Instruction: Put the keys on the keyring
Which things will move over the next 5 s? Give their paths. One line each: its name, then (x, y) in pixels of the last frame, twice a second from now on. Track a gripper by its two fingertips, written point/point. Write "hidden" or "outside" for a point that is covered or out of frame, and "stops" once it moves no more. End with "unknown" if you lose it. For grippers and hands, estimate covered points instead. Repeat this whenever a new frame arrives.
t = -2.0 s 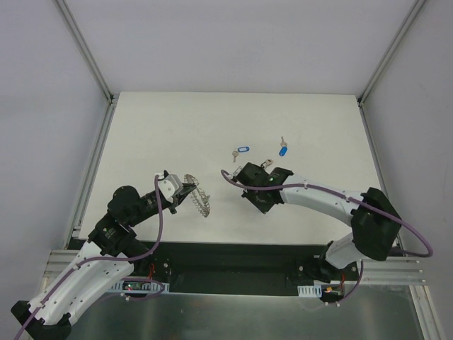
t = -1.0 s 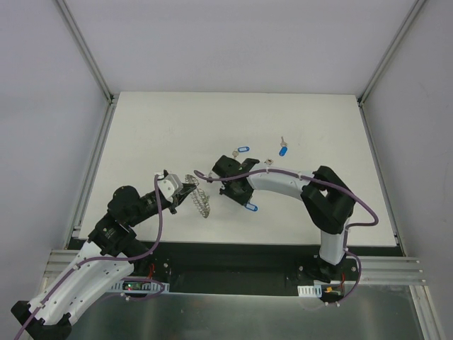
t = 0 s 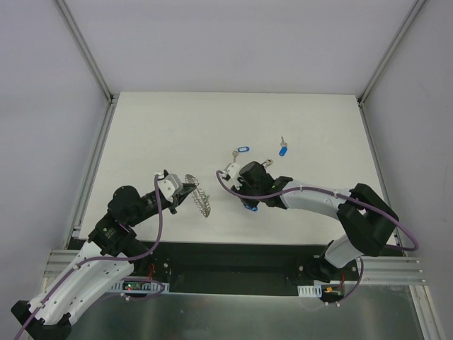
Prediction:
large metal keyring disc with small rings: (197, 195) (197, 195) (197, 195) (198, 196) (206, 202) (216, 201) (226, 192) (224, 199) (227, 200) (227, 198) (230, 203)
key with blue tag: (250, 206) (251, 207) hidden hidden (246, 185) (248, 176) (252, 182) (242, 185) (239, 191) hidden hidden
robot's left gripper: (196, 184)/(196, 184) (196, 184)/(196, 184) (196, 184)/(196, 184) (196, 184)/(196, 185) (204, 191)/(204, 192) (217, 189)/(217, 190) (225, 181)/(225, 182) (223, 186)/(223, 186) (227, 189)/(227, 189) stops
robot's right gripper: (242, 201)/(244, 198) (242, 203)/(244, 200) (244, 204)/(245, 203) (245, 203)/(245, 203) (247, 185)/(247, 185) (251, 173)/(251, 173) (252, 177)/(252, 177) (243, 182)/(243, 182) (240, 186)/(240, 186) (239, 188)/(239, 188) (242, 191)/(242, 191)

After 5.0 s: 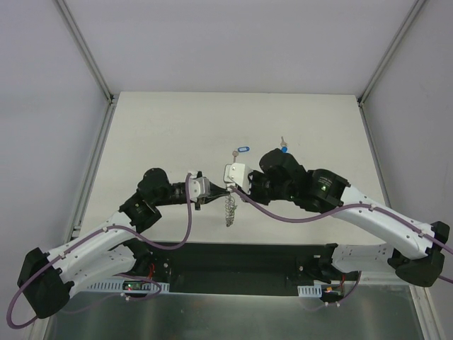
large metal keyring disc with small rings: (230, 203) (232, 205) (233, 205) (234, 205) (234, 207) (234, 207) (234, 207) (234, 207) (234, 208) stops
robot's left gripper: (230, 191)/(230, 191) (232, 192)/(232, 193) (233, 194)/(234, 195) (234, 196)/(234, 196) stops

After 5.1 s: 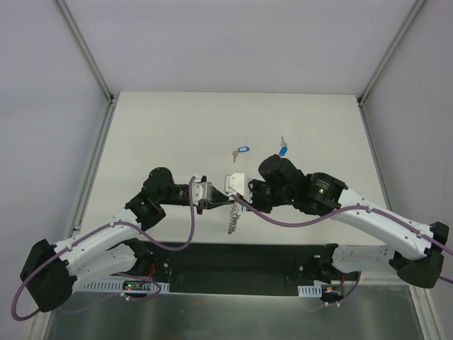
robot's left gripper: (235, 201)/(235, 201) (235, 208)/(234, 209) stops

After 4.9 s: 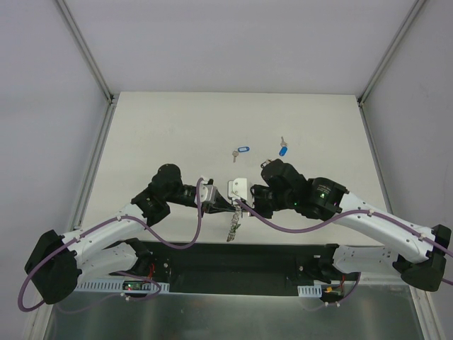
robot's left gripper: (236, 209)/(236, 209) (237, 208)/(237, 209) (238, 208)/(237, 208) (237, 203)/(237, 204) (237, 199)/(237, 200) (236, 197)/(236, 197) (235, 193)/(235, 194) (230, 187)/(232, 195) (240, 200)/(240, 206) (244, 205)/(243, 210) (241, 201)/(240, 208)

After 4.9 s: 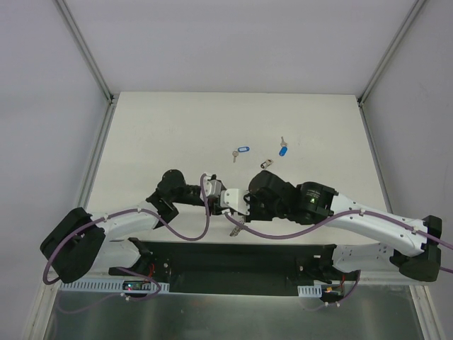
robot's left gripper: (242, 202)/(242, 208) (241, 197)/(240, 207) (242, 202)/(240, 210) (242, 205)/(241, 210) (243, 204)/(242, 209) (243, 204)/(243, 204) (241, 200)/(241, 200) (237, 197)/(237, 198) (236, 197)/(236, 198) (238, 198)/(239, 207) (243, 199)/(242, 207)

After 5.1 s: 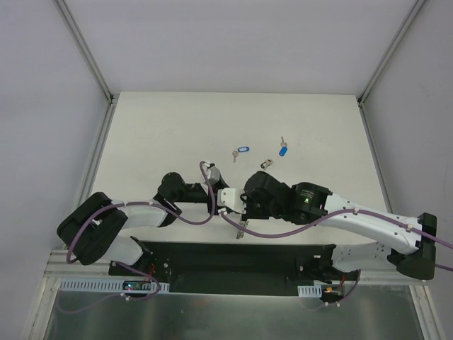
large metal keyring disc with small rings: (243, 219) (243, 219) (241, 219) (238, 213) (234, 210) (231, 207) (231, 209) (240, 210) (224, 193) (206, 181) (210, 193)
robot's left gripper: (243, 199)/(243, 207) (244, 201)/(244, 206) (244, 204)/(244, 205) (241, 195)/(241, 195) (237, 192)/(237, 192) (233, 188)/(233, 189) (228, 187)/(228, 188) (198, 161)/(211, 175) (166, 152)/(192, 159) (151, 153)/(179, 159) (152, 158)/(178, 164)
robot's right gripper: (247, 205)/(247, 205) (247, 205)/(247, 205) (247, 205)/(247, 205) (245, 203)/(245, 203) (242, 202)/(242, 202) (236, 200)/(236, 200) (235, 195)/(235, 195) (242, 192)/(242, 192) (227, 177)/(227, 177) (212, 169)/(212, 169) (231, 200)/(231, 200)

